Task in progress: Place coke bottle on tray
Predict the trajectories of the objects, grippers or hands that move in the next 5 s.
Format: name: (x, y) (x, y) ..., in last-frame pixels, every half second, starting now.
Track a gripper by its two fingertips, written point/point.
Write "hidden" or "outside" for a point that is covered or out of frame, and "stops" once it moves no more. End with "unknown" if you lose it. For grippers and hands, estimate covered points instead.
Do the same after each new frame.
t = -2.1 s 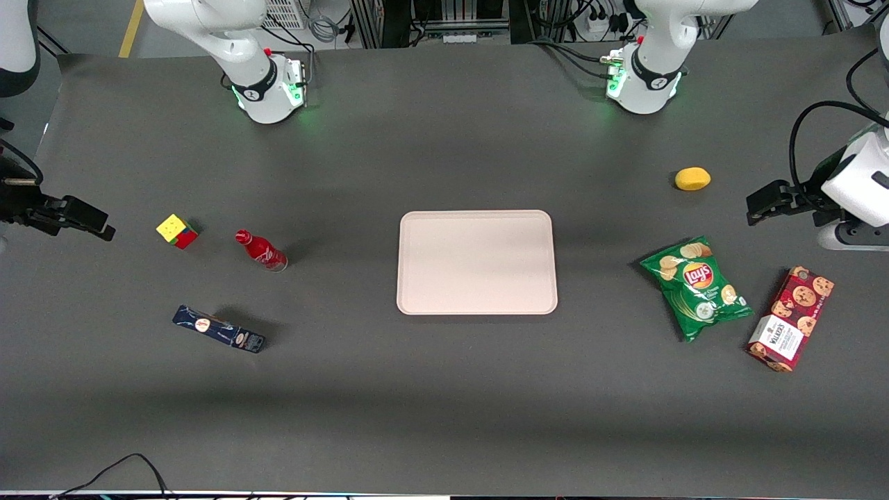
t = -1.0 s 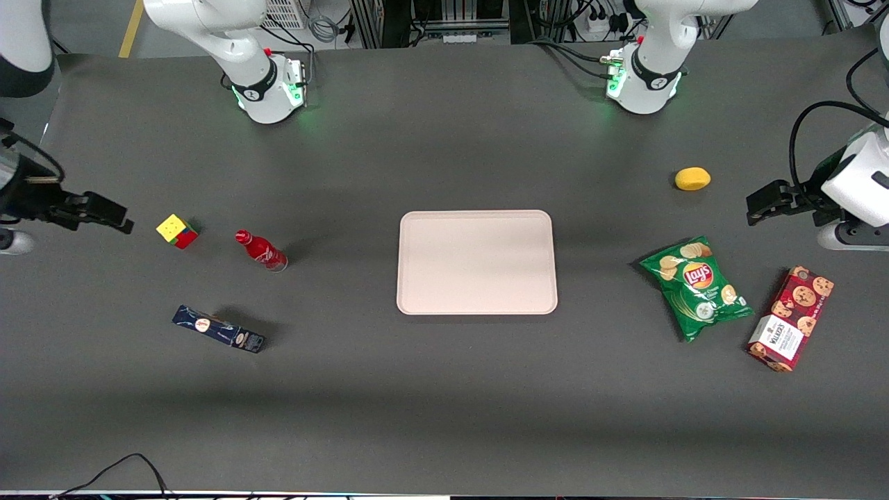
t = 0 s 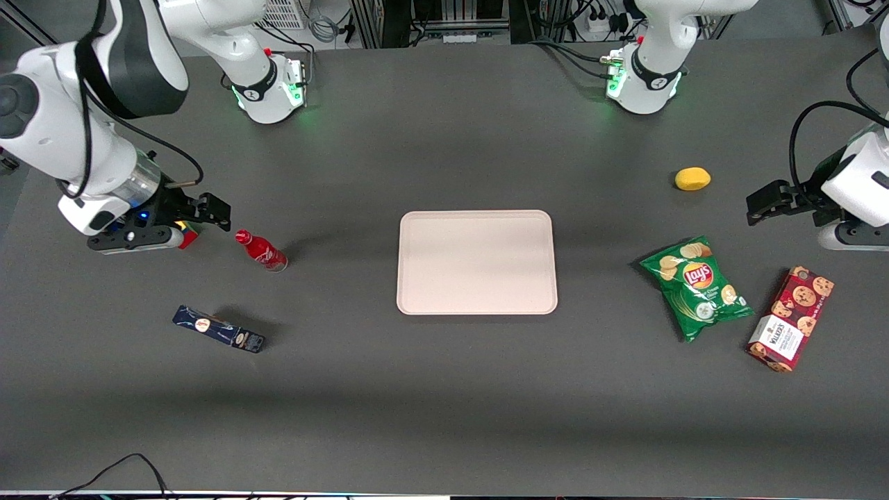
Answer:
red coke bottle: (263, 251) (263, 251) (263, 251) (263, 251) (263, 251) (263, 251) (263, 251) (263, 251) (264, 251) (265, 250) (243, 231)
gripper: (181, 232)/(227, 227) (206, 238)/(247, 233) (219, 247)/(258, 242) (225, 251)/(263, 246) (227, 251)/(265, 247) (230, 252)/(267, 248) (234, 252)/(271, 248) (238, 249)/(274, 245) (246, 250)/(270, 247) (248, 248)/(267, 246) (217, 226)/(241, 222)

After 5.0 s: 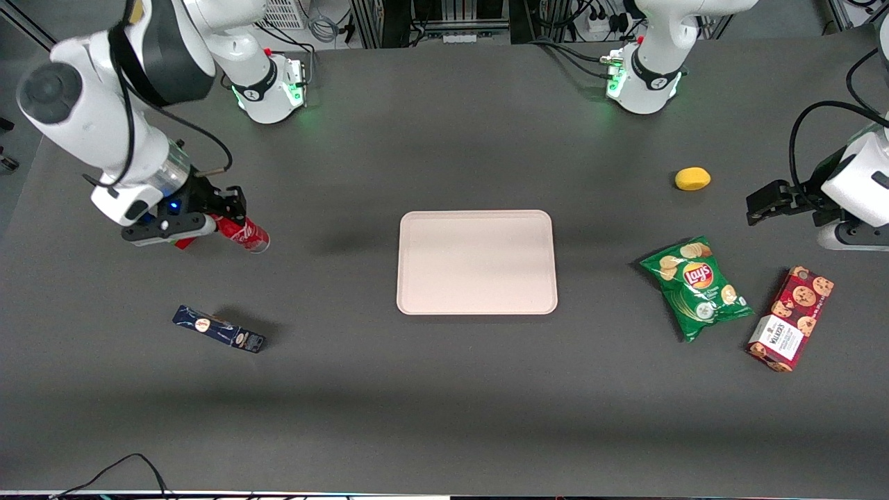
red coke bottle: (242, 232) (274, 213) (306, 195) (352, 198) (409, 219) (420, 239) (418, 250) stops
gripper: (218, 227)/(242, 223) (192, 203)/(219, 198) (256, 185)/(283, 181) (350, 166)/(376, 164) (403, 207)/(426, 206) (406, 235)/(428, 235) (406, 247)/(426, 246) (409, 250)/(429, 250) (396, 251)/(435, 251) (402, 252)/(443, 251) (356, 237)/(404, 232)

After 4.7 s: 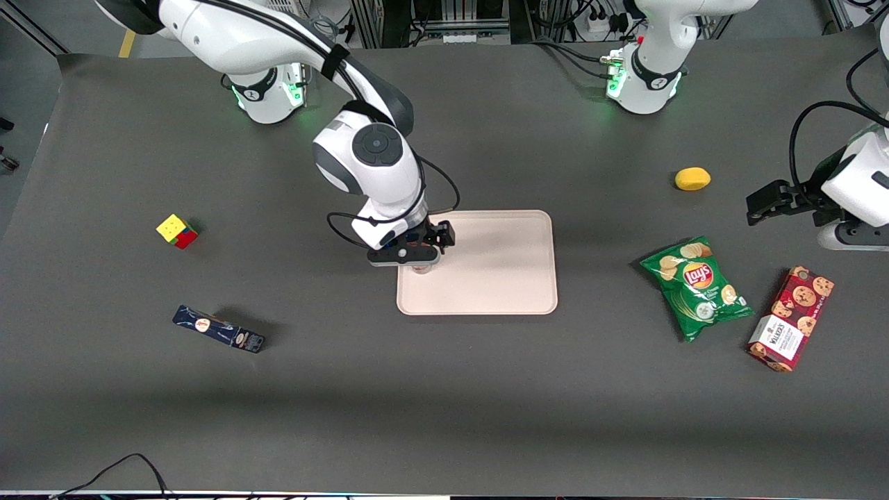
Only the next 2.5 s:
gripper: (400, 252)/(441, 251) (303, 219)/(357, 210) (202, 215)/(258, 210) (102, 231)/(154, 239) (91, 221)/(137, 231) (90, 225)/(138, 225)

